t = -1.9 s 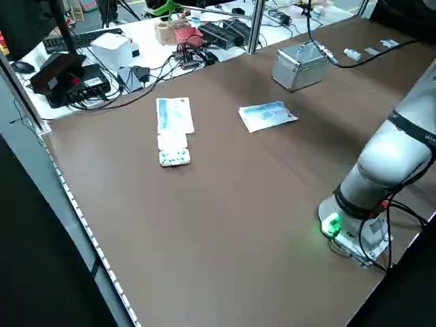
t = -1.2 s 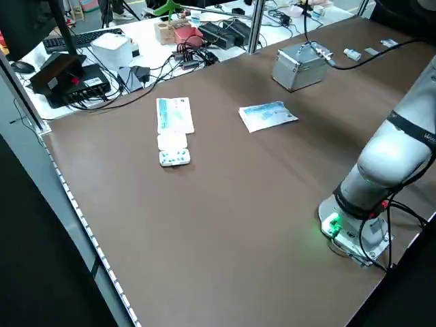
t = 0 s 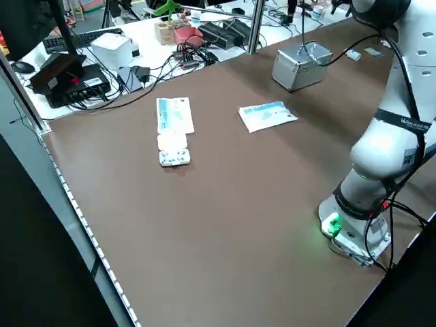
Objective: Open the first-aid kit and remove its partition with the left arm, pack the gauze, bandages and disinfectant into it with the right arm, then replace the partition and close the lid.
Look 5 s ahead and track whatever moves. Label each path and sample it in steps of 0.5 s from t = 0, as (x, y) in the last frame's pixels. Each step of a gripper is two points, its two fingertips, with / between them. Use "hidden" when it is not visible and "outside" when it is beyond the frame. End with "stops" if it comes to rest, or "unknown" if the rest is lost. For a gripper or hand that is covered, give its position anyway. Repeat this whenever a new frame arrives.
black robot gripper: (332, 14)/(347, 17) (322, 24)/(339, 28) (312, 33)/(331, 38) (304, 41)/(325, 47) (304, 43)/(324, 49) (303, 44)/(323, 50) (303, 46)/(322, 52) (304, 48)/(319, 54) (306, 50)/(316, 53) (309, 51)/(313, 53) (309, 49)/(312, 50)

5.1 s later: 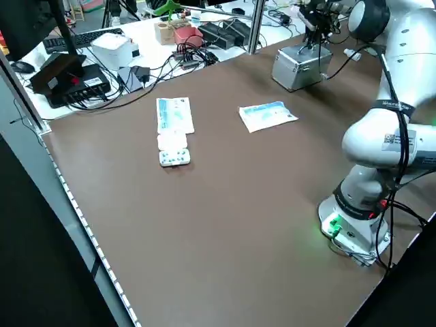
black robot gripper: (309, 48)/(312, 50) (310, 45)/(314, 46) (313, 42)/(317, 44) (318, 41)/(321, 42) (322, 42)/(326, 44) (326, 44)/(330, 46) (330, 47)/(334, 48) (335, 50)/(338, 52) (338, 53)/(341, 54) (339, 55)/(343, 56) (337, 54)/(346, 56)

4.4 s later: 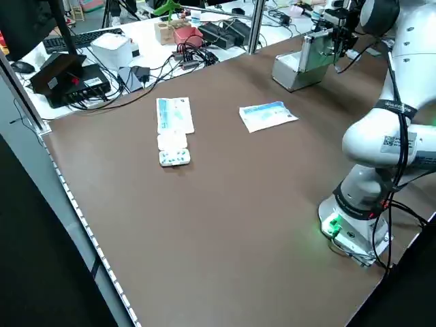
black robot gripper: (339, 55)/(343, 57) (338, 54)/(345, 56) (336, 53)/(348, 56) (335, 52)/(350, 56) (338, 51)/(354, 55) (341, 51)/(357, 55) (347, 39)/(363, 44) (350, 26)/(365, 31) (337, 16)/(350, 22) (329, 15)/(343, 17) (323, 16)/(338, 13)

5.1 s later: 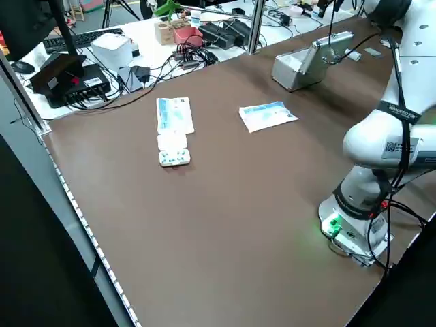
black robot gripper: (321, 16)/(337, 12) (310, 21)/(326, 16) (300, 26)/(316, 20) (293, 31)/(309, 25) (292, 39)/(307, 32) (292, 48)/(307, 42) (292, 54)/(307, 49) (293, 58)/(308, 52) (293, 62)/(308, 55) (294, 64)/(308, 57) (294, 66)/(308, 59)

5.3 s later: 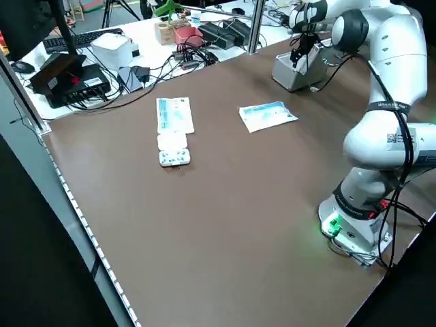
white partition tray: (302, 61) (302, 61) (302, 61) (302, 61) (304, 59) (305, 54) (307, 49) (309, 39) (311, 27) (285, 11) (258, 24)
black robot gripper: (294, 67)/(309, 60) (296, 66)/(307, 60) (298, 64)/(305, 61) (300, 63)/(304, 61) (302, 61)/(305, 58) (304, 55)/(307, 53) (306, 49)/(309, 47) (307, 39)/(311, 37) (309, 27)/(312, 25) (285, 9)/(288, 7) (258, 23)/(262, 21)

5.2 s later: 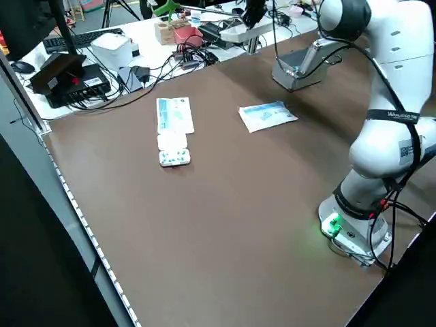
white partition tray: (247, 31) (239, 51) (233, 69) (233, 74) (234, 79) stops
black robot gripper: (247, 29)/(251, 27) (239, 50)/(242, 48) (231, 66)/(236, 64) (230, 51)/(240, 48) (229, 36)/(245, 32) (229, 28)/(247, 24) outside outside (368, 49)/(377, 46) (369, 50)/(378, 47) (371, 52)/(378, 49)

